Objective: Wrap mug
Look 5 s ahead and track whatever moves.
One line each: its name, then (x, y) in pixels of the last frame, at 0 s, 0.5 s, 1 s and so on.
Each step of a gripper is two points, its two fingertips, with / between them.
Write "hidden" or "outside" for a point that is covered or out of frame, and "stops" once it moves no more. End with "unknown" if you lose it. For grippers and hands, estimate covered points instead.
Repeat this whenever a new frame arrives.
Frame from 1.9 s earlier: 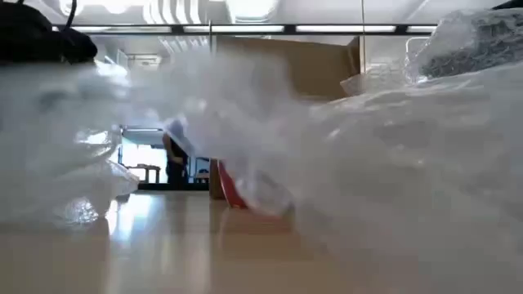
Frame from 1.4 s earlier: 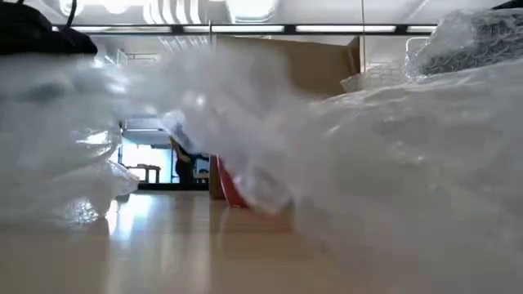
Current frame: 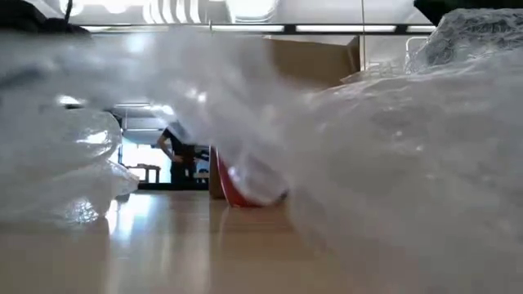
bubble wrap sheet: (339, 145) (339, 142) (340, 140) (346, 145) (357, 160) (360, 163) (360, 163) (359, 161) (357, 158) (356, 154) (354, 151)
cardboard box: (287, 119) (287, 119) (287, 119) (287, 119) (288, 119) (292, 116) (297, 112) (296, 113) (291, 115) (286, 118) (285, 119)
left gripper: (78, 70)/(69, 75) (72, 62)/(64, 67) (71, 57)/(63, 62) (94, 62)/(87, 67) (145, 77)/(140, 82) (156, 75)/(151, 79) (156, 68)/(152, 72) (162, 74)/(157, 78) (171, 89)/(165, 92) (180, 104)/(173, 107) (173, 81)/(166, 82)
right gripper: (427, 64)/(433, 70) (449, 77)/(456, 82) (445, 78)/(454, 82) (439, 79)/(447, 83) (455, 91)/(463, 96) (465, 94)/(473, 98) (474, 94)/(483, 98) (464, 90)/(472, 94) (441, 83)/(449, 87) (418, 76)/(426, 80) (422, 69)/(431, 72)

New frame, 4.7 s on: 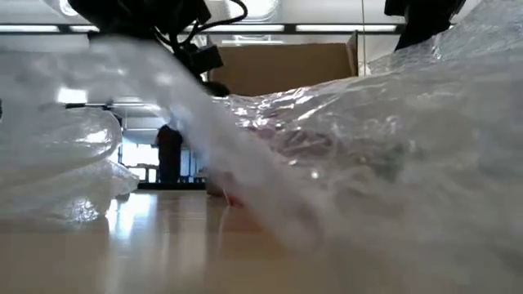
bubble wrap sheet: (355, 153) (353, 151) (351, 159) (365, 157) (413, 94) (405, 89) (368, 104) (333, 107) (370, 48) (354, 94) (315, 188)
left gripper: (184, 110)/(176, 113) (165, 61)/(159, 61) (161, 35)/(157, 34) (180, 38)/(175, 37) (200, 24)/(195, 24) (214, 44)/(207, 44) (204, 48)/(197, 46) (179, 36)/(173, 34) (186, 39)/(180, 38) (213, 38)/(185, 46) (242, 44)/(190, 62)
right gripper: (409, 73)/(417, 77) (432, 66)/(440, 70) (435, 54)/(445, 57) (417, 41)/(429, 42) outside outside outside outside outside outside (459, 70)/(505, 142)

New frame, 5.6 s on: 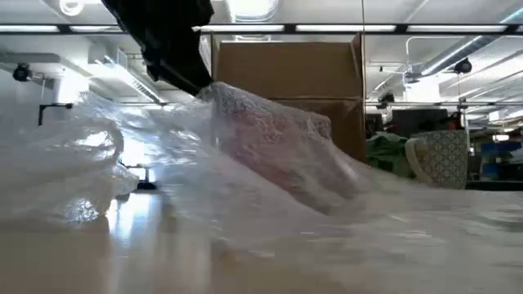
red mug: (253, 158) (252, 158) (250, 157) (234, 118) (211, 76) (168, 41) (155, 64) (160, 64) (178, 95) (188, 147) (190, 155)
bubble wrap sheet: (319, 192) (328, 189) (331, 192) (320, 178) (302, 158) (267, 120) (264, 116) (289, 145) (280, 186) (267, 209) (263, 210)
left gripper: (222, 96)/(204, 100) (233, 118)/(218, 119) (233, 135)/(214, 139) (219, 100)/(203, 105) (199, 62)/(186, 67) (161, 26)/(150, 32) (153, 48)/(147, 55) (157, 49)/(150, 55) (172, 78)/(166, 84) (184, 129)/(178, 135) (186, 137)/(181, 144)

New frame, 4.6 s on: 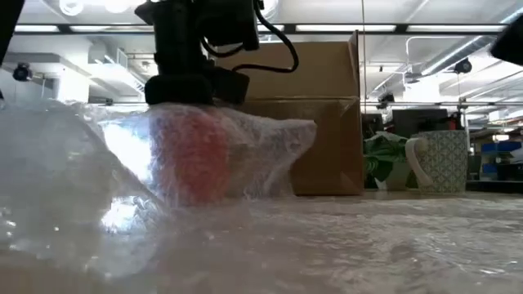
red mug: (190, 155) (190, 155) (190, 155) (183, 151) (186, 87) (199, 23) (217, 35) (286, 51) (327, 64) (355, 75) (381, 98)
bubble wrap sheet: (266, 211) (262, 209) (297, 193) (292, 197) (270, 199) (288, 200) (294, 202) (294, 203) (299, 198) (306, 196) (311, 199)
left gripper: (186, 137)/(181, 144) (186, 137)/(181, 144) (188, 136)/(182, 142) (179, 134)/(173, 140) (182, 71)/(176, 77) (192, 10)/(186, 15) (207, 13)/(198, 20) (268, 20)/(256, 29) (308, 28)/(293, 39) (339, 42)/(324, 52) (369, 69)/(354, 79)
right gripper: outside (452, 121)/(521, 192) outside outside (446, 104)/(498, 204) (425, 74)/(472, 161) outside outside outside outside outside

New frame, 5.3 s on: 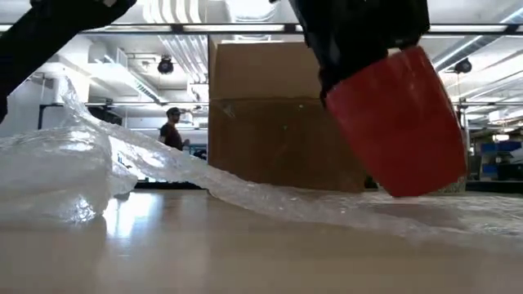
red mug: (398, 123) (401, 134) (404, 145) (404, 145) (404, 145) (404, 145) (404, 145) (403, 145) (402, 145) (402, 145) (406, 127)
bubble wrap sheet: (311, 200) (311, 201) (311, 202) (311, 202) (312, 203) (316, 204) (317, 203) (315, 203) (315, 203) (315, 203) (322, 199)
left gripper: (386, 94)/(369, 103) (395, 78)/(376, 90) (404, 62)/(382, 78) (306, 79)/(295, 86) (246, 104)/(241, 108) (250, 120)/(245, 128) (262, 109)/(257, 118) (268, 106)/(263, 115) (270, 111)/(265, 119) (273, 116)/(268, 124) (276, 117)/(270, 125)
right gripper: outside outside outside outside outside outside outside outside outside (425, 118)/(444, 127) (425, 104)/(438, 113)

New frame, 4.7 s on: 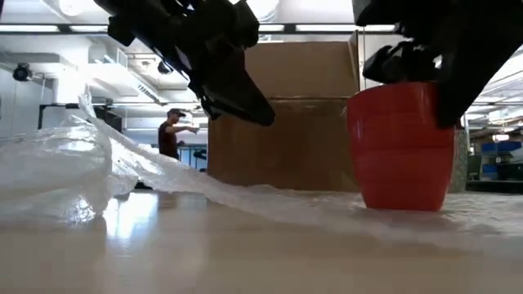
red mug: (401, 145) (409, 114) (437, 122) (439, 140) (440, 144) stops
bubble wrap sheet: (315, 203) (327, 197) (327, 197) (327, 198) (327, 198) (327, 199) (333, 198) (355, 181) (378, 165) stops
left gripper: (275, 118)/(269, 126) (276, 116)/(270, 125) (276, 116)/(270, 125) (276, 116)/(270, 125) (277, 116)/(271, 124) (278, 114)/(272, 123) (281, 109)/(274, 119) (285, 100)/(280, 112) (289, 92)/(285, 105) (391, 57)/(380, 75) (429, 78)/(419, 91)
right gripper: (425, 118)/(444, 127) (425, 95)/(434, 103) (454, 98)/(466, 106) (450, 90)/(490, 85) outside outside outside outside (429, 88)/(445, 91) (433, 88)/(449, 91) (430, 66)/(449, 68)

